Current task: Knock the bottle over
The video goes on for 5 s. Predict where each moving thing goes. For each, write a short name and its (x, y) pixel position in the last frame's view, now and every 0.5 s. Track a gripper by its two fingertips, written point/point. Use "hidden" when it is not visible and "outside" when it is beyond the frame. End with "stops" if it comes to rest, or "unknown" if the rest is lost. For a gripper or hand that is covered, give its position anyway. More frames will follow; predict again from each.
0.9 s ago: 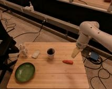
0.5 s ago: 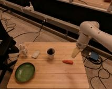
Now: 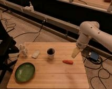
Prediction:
robot's right gripper: (74, 57)/(81, 51) (74, 57)/(81, 51) (75, 57)/(79, 52) (76, 54)/(77, 53) (64, 49)/(65, 49) (50, 46)/(50, 45) (49, 45)/(49, 45) (41, 46)/(41, 46) (36, 45)/(37, 45) (37, 45)/(37, 45) (35, 45)/(35, 44)

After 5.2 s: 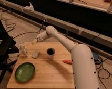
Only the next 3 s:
clear plastic bottle: (23, 51) (23, 51) (23, 51) (23, 51) (23, 52) (23, 50) (22, 46)
robot's right gripper: (33, 44)/(33, 43) (29, 42)/(29, 42) (24, 42)/(24, 42) (21, 45)/(21, 45) (28, 48)/(28, 48) (33, 44)/(33, 44) (33, 44)/(33, 44)

